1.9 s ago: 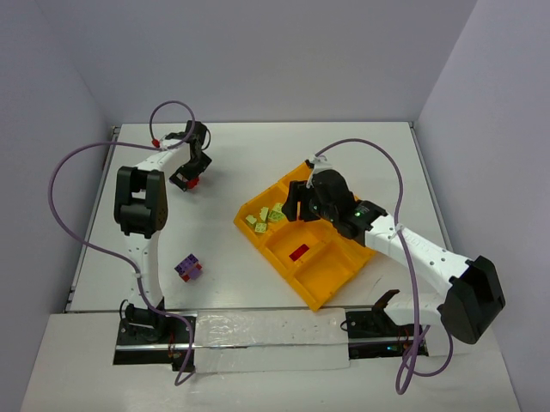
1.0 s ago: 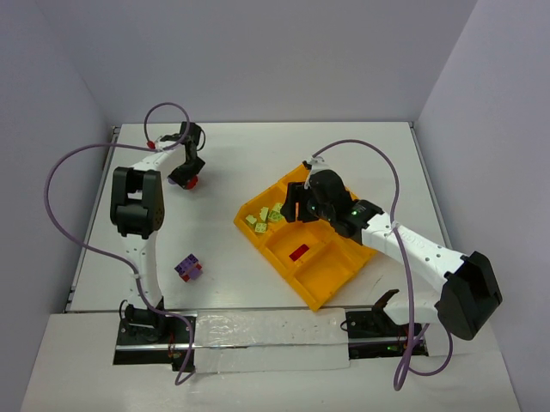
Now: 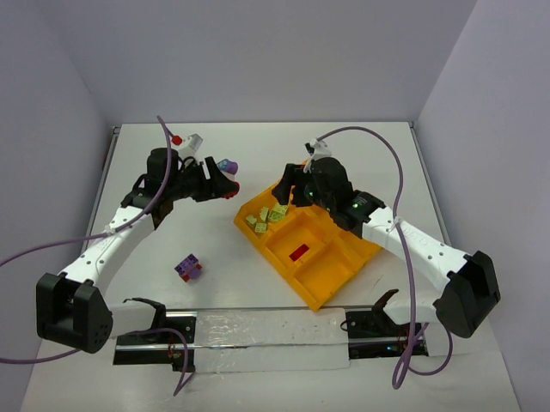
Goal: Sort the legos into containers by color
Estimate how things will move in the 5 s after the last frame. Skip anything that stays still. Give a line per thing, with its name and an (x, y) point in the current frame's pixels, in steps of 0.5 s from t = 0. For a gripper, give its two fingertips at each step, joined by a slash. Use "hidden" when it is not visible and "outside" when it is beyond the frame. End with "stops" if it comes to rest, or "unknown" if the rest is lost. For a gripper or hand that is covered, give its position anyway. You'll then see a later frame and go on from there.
purple oval lego with blue flower: (228, 167) (235, 169) (235, 171) (235, 173) (241, 166) (258, 148) (302, 174) (330, 202) (340, 232) (331, 259) (328, 269)
small white lego brick: (229, 177) (235, 179) (235, 180) (237, 182) (237, 185) (238, 189) (233, 187) (229, 190) (229, 189) (231, 187) (236, 181)
red curved lego brick: (230, 189) (237, 191) (238, 192) (239, 194) (240, 196) (240, 200) (234, 199) (229, 200) (229, 199) (230, 196) (235, 192)
robot's left gripper: (224, 190)/(237, 187) (231, 191)/(243, 190) (232, 192)/(243, 192) (232, 194)/(244, 194) (235, 196)/(246, 197) (234, 200)/(246, 199) (227, 199)/(241, 197) (222, 200)/(237, 197) (223, 199)/(238, 195) (224, 195)/(239, 191) (231, 191)/(244, 188)
robot's right gripper: (273, 191)/(291, 190) (249, 165)/(268, 169) (236, 164)/(253, 168) (230, 169)/(236, 170) (240, 169)/(249, 171) (263, 143)/(271, 146) (303, 171)/(312, 175) (329, 197)/(339, 202) (342, 221)/(352, 226) (327, 253)/(343, 259) (312, 217)/(329, 221)

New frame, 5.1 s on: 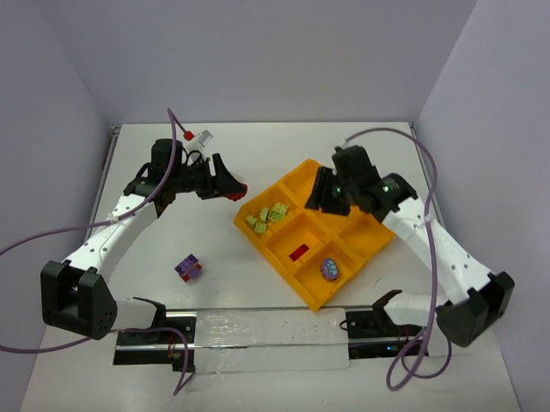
small white lego brick: (238, 180) (241, 187) (243, 191) (243, 191) (243, 192) (249, 190) (274, 179) (314, 161) (314, 173) (308, 190) (308, 190)
red curved lego brick: (236, 191) (244, 200) (244, 203) (244, 203) (244, 204) (244, 204) (245, 203) (252, 200) (277, 210) (289, 221) (294, 231)
robot's left gripper: (233, 191)/(245, 189) (243, 200)/(249, 200) (246, 204)/(247, 205) (246, 204)/(246, 205) (246, 204)/(246, 204) (246, 205)/(246, 206) (246, 203)/(247, 204) (252, 199)/(256, 199) (277, 210)/(285, 209) (286, 222)/(297, 221) (291, 226)/(304, 228)
robot's right gripper: (307, 205)/(322, 209) (258, 156)/(272, 158) (254, 163)/(262, 164) (251, 183)/(255, 183) (248, 194)/(250, 195) (249, 195)/(250, 196) (265, 179)/(269, 182) (316, 162)/(323, 166) (311, 169)/(322, 174) (310, 168)/(326, 174) (320, 162)/(337, 168)

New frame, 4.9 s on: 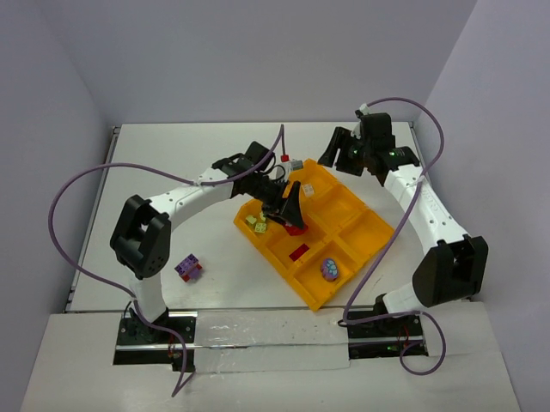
red curved lego brick: (296, 227) (289, 244) stops
red rectangular lego brick: (191, 272) (191, 272) (191, 272) (191, 272) (191, 272) (191, 272) (201, 249) (219, 210) (234, 195) (242, 198) (246, 200)
purple rectangular lego brick: (191, 271) (191, 271) (191, 271) (191, 271) (191, 271) (191, 271) (199, 250) (214, 214) (227, 200) (233, 202) (237, 204)
purple lego with orange pattern: (187, 265) (187, 265) (187, 265) (187, 265) (187, 265) (187, 265) (194, 246) (207, 213) (220, 200) (225, 202) (228, 204)
robot's left gripper: (292, 226)/(304, 227) (280, 221)/(296, 224) (190, 238)/(214, 227) (177, 259)/(202, 246) (172, 266)/(195, 246) (172, 274)/(194, 254) (179, 271)/(196, 257) (190, 227)/(208, 213) (219, 199)/(231, 187) (226, 200)/(235, 191) (228, 205)/(236, 196)
robot's right gripper: (320, 162)/(337, 167) (320, 166)/(337, 172) (319, 170)/(336, 175) (315, 173)/(331, 178) (313, 176)/(329, 180) (311, 176)/(328, 180) (311, 176)/(327, 180) (307, 175)/(323, 179) (264, 183)/(276, 178) (263, 212)/(271, 196) (253, 209)/(256, 187)

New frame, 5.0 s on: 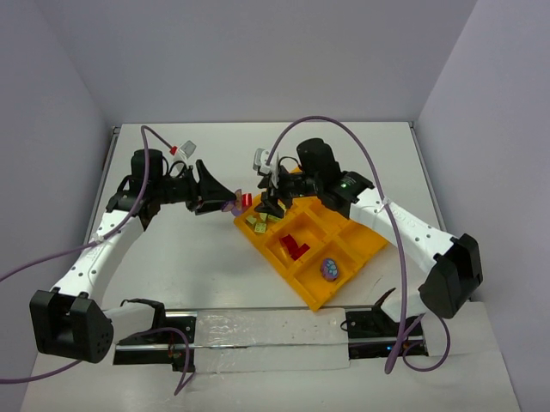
red rectangular lego brick: (247, 200) (244, 204) (245, 206) (246, 209) (265, 216) (300, 207) (306, 216) (301, 236) stops
purple rectangular lego brick: (237, 203) (235, 207) (235, 208) (235, 208) (229, 204) (226, 205) (226, 205) (226, 204) (226, 203) (223, 196) (223, 196)
purple lego with orange pattern: (229, 204) (226, 206) (227, 207) (225, 207) (221, 204) (217, 205) (217, 205) (217, 204) (217, 203) (214, 197) (214, 197)
robot's left gripper: (228, 204)/(235, 196) (226, 205)/(234, 197) (228, 206)/(235, 197) (226, 206)/(234, 198) (220, 204)/(228, 195) (215, 205)/(225, 196) (216, 205)/(225, 196) (216, 204)/(225, 195) (215, 203)/(225, 192) (211, 197)/(221, 185) (211, 196)/(220, 185)
robot's right gripper: (254, 209)/(257, 187) (246, 213)/(247, 192) (240, 218)/(240, 201) (242, 215)/(242, 204) (264, 219)/(267, 209) (299, 205)/(308, 201) (304, 215)/(313, 211) (290, 211)/(306, 202) (248, 207)/(263, 197) (226, 204)/(241, 198) (216, 204)/(225, 199)

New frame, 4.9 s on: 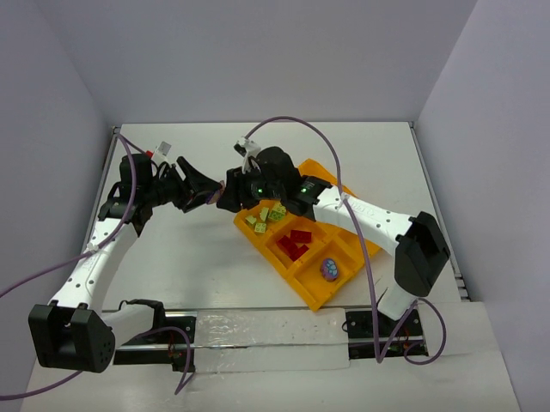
purple rectangular lego brick: (223, 196) (223, 196) (241, 194) (295, 203) (327, 247) (317, 271) (316, 278) stops
purple lego with orange pattern: (214, 197) (214, 197) (215, 198) (216, 199) (222, 200) (225, 200) (252, 208) (302, 238) (318, 262) (307, 281) (308, 282)
robot's left gripper: (211, 196)/(220, 185) (210, 197)/(220, 185) (215, 198)/(224, 187) (216, 199)/(225, 189) (222, 200)/(231, 190) (224, 200)/(234, 190) (249, 206)/(259, 199) (304, 236)/(317, 238) (315, 262)/(330, 270) (318, 250)/(339, 261) (269, 208)/(294, 214)
robot's right gripper: (217, 204)/(227, 199) (217, 202)/(221, 200) (245, 199)/(249, 197) (294, 215)/(300, 214) (325, 255)/(330, 256) (320, 261)/(336, 264) (315, 230)/(332, 232) (348, 168)/(366, 175) (367, 161)/(385, 168) (367, 162)/(384, 169) (371, 161)/(394, 172)

